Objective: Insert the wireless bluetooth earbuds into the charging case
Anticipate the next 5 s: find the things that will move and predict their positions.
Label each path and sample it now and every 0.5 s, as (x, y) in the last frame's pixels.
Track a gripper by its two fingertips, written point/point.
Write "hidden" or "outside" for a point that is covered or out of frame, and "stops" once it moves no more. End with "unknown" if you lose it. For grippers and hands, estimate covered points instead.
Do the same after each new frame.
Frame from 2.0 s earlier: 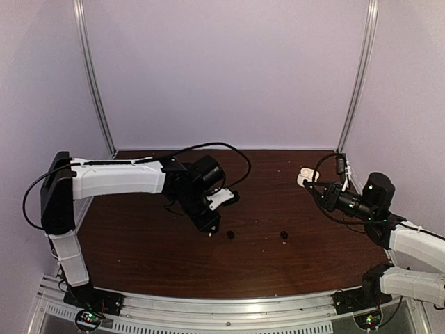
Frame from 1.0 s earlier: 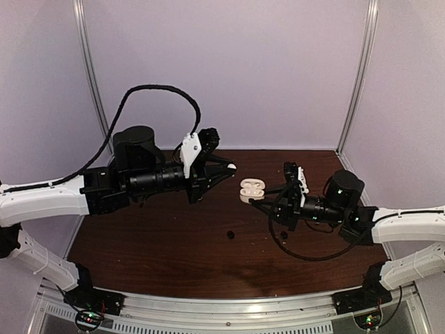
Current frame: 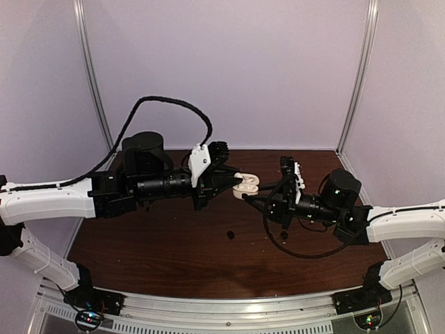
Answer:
white charging case: (246, 186) (246, 186) (245, 187) (245, 192) (245, 190) (247, 183) (249, 180) (255, 187) (247, 196) (242, 199) (241, 200)
white earbud: (238, 176) (238, 177) (237, 181) (238, 186) (236, 184) (240, 181) (243, 179) (249, 186) (241, 195) (235, 200) (236, 201)
robot's left gripper: (239, 172)/(241, 180) (239, 174)/(241, 181) (237, 177)/(239, 184) (238, 182)/(240, 189) (235, 180)/(238, 187) (234, 181)/(238, 191) (226, 179)/(236, 201) (213, 173)/(226, 203) (205, 167)/(214, 196) (223, 177)/(227, 202) (227, 178)/(233, 200)
robot's right gripper: (246, 198)/(247, 191) (246, 198)/(248, 191) (246, 199)/(247, 192) (245, 203)/(246, 197) (245, 201)/(247, 195) (246, 196)/(249, 189) (249, 192)/(252, 185) (256, 198)/(257, 192) (250, 207)/(251, 200) (245, 211)/(245, 204) (243, 212)/(243, 205)

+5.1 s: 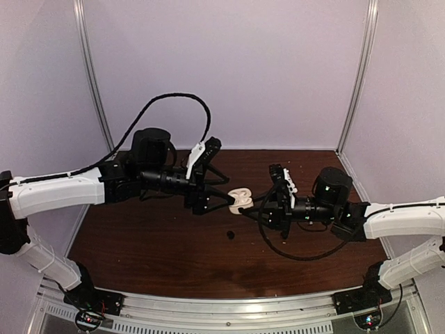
white charging case: (241, 200) (241, 200) (246, 194) (256, 187) (268, 184) (268, 182) (268, 182) (269, 183) stops
white earbud: (236, 202) (236, 202) (242, 195) (251, 187) (264, 183) stops
white earbud: hidden hidden hidden (200, 197) (200, 197) (200, 197) (200, 197) hidden (201, 237) (205, 238) (208, 239)
robot's left gripper: (228, 180)/(233, 200) (228, 180)/(235, 202) (219, 174)/(223, 194) (200, 172)/(212, 176) (188, 195)/(199, 196) (195, 198)/(203, 200) (197, 195)/(202, 196) (192, 206)/(195, 207) (199, 238)/(201, 240) (207, 238)/(209, 241) (205, 238)/(209, 247)
robot's right gripper: (242, 213)/(243, 206) (242, 212)/(243, 205) (245, 206)/(246, 199) (258, 197)/(259, 192) (268, 193)/(270, 188) (268, 191)/(270, 187) (269, 190)/(270, 186) (269, 191)/(271, 187) stops

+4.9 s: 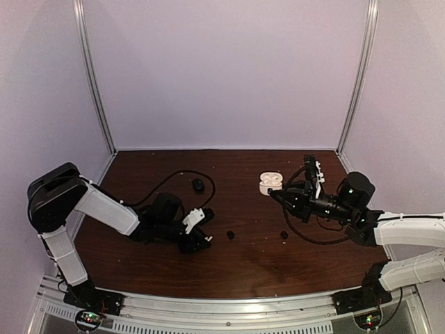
white charging case: (271, 184) (271, 186) (272, 186) (272, 184) (257, 190) (244, 197) (238, 204) (236, 206) stops
white earbud: (266, 183) (266, 186) (267, 186) (267, 184) (252, 191) (239, 199) (234, 207) (233, 209) hidden hidden hidden
white earbud: (209, 239) (207, 239) (209, 239) (209, 235) (221, 214) (230, 210) (234, 210) (236, 210) stops
robot's left gripper: (206, 237)/(210, 246) (202, 238)/(206, 246) (206, 238)/(208, 244) (205, 237)/(207, 240) (219, 207)/(220, 210) (226, 208)/(227, 209) (230, 210)/(232, 210) stops
robot's right gripper: (271, 193)/(273, 188) (272, 195)/(274, 191) (272, 195)/(274, 191) (272, 194)/(274, 189) (259, 198)/(263, 191) (244, 207)/(248, 199) (237, 214)/(241, 205) (236, 214)/(240, 206) (237, 215)/(240, 207) (236, 217)/(240, 208) (235, 218)/(238, 210)

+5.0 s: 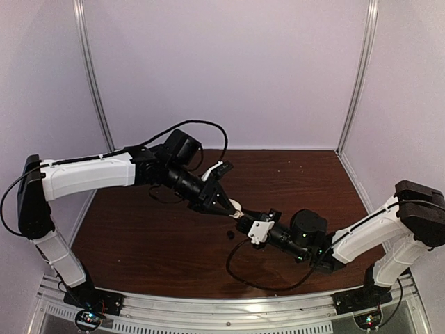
white charging case: (234, 209) (235, 209) (236, 208) (239, 207) (242, 207) (234, 214) (233, 218) (233, 220) (239, 211) (254, 183) (261, 178)
white earbud: hidden (231, 213) (231, 210) (233, 207) (236, 208) (229, 216) (228, 220) (227, 222) hidden hidden hidden
white earbud: (236, 214) (236, 214) (237, 211) (241, 210) (246, 209) (240, 216) (239, 219) (239, 221) hidden hidden hidden
robot's left gripper: (231, 213)/(234, 212) (233, 210)/(237, 208) (233, 203)/(240, 201) (232, 193)/(241, 192) (216, 165)/(221, 173) (209, 181)/(209, 195) (221, 193)/(218, 214) (229, 206)/(224, 228) (231, 209)/(228, 234) (189, 144)/(211, 159) (175, 155)/(197, 156)
robot's right gripper: (234, 218)/(238, 210) (234, 219)/(238, 211) (234, 218)/(239, 210) (237, 217)/(242, 210) (242, 216)/(244, 209) (235, 225)/(235, 217) (235, 230)/(235, 222) (235, 229)/(235, 222) (238, 224)/(238, 217) (257, 183)/(260, 180) (260, 183)/(264, 183)

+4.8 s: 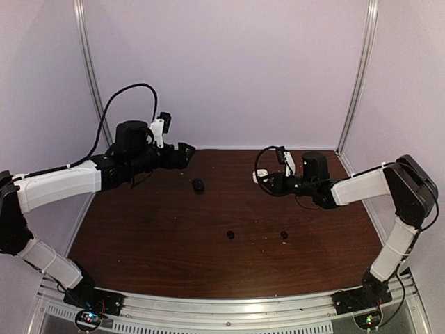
white charging case: (261, 176) (263, 182) (266, 188) stops
black charging case: (198, 185) (198, 185) (198, 185) (198, 185) (198, 185) (202, 185) (207, 184) (212, 183) (214, 184) (212, 188) (210, 192)
robot's left gripper: (171, 148)/(195, 150) (177, 164)/(198, 163) (181, 172)/(201, 174) (181, 177)/(198, 182) (188, 183)/(200, 189) (197, 186)/(207, 193) (202, 183)/(210, 190) (206, 183)/(215, 192) (209, 181)/(218, 188) (209, 180)/(215, 185) (203, 194)/(209, 200)
robot's right gripper: (260, 180)/(264, 179) (261, 191)/(265, 191) (266, 188)/(274, 189) (268, 183)/(282, 185) (272, 169)/(288, 171) (272, 170)/(288, 171) (273, 171)/(288, 172) (273, 171)/(288, 172) (273, 169)/(289, 170) (273, 170)/(289, 171) (273, 178)/(287, 179)

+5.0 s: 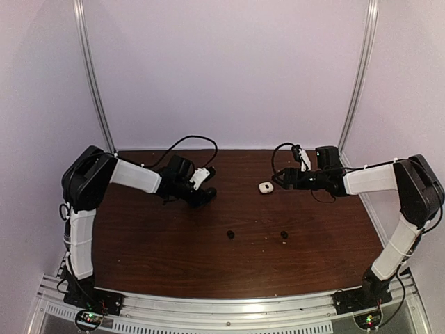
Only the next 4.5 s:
black charging case: (210, 193) (220, 190) (236, 194) (246, 195) (249, 195) (250, 196) (249, 194) (251, 190) (249, 195) (245, 201)
robot's left gripper: (203, 194)/(209, 200) (206, 195)/(212, 204) (229, 190)/(233, 202) (239, 191)/(242, 204) (240, 192)/(243, 205) (240, 191)/(244, 204) (240, 188)/(245, 204) (234, 178)/(241, 199) (237, 182)/(241, 199) (242, 182)/(245, 197)
robot's right gripper: (273, 178)/(287, 179) (269, 190)/(280, 192) (254, 194)/(258, 195) (248, 198)/(251, 198) (248, 199)/(250, 199) (249, 198)/(250, 198) (249, 198)/(250, 198) (255, 194)/(256, 191) (253, 202)/(254, 197) (250, 206)/(250, 201)

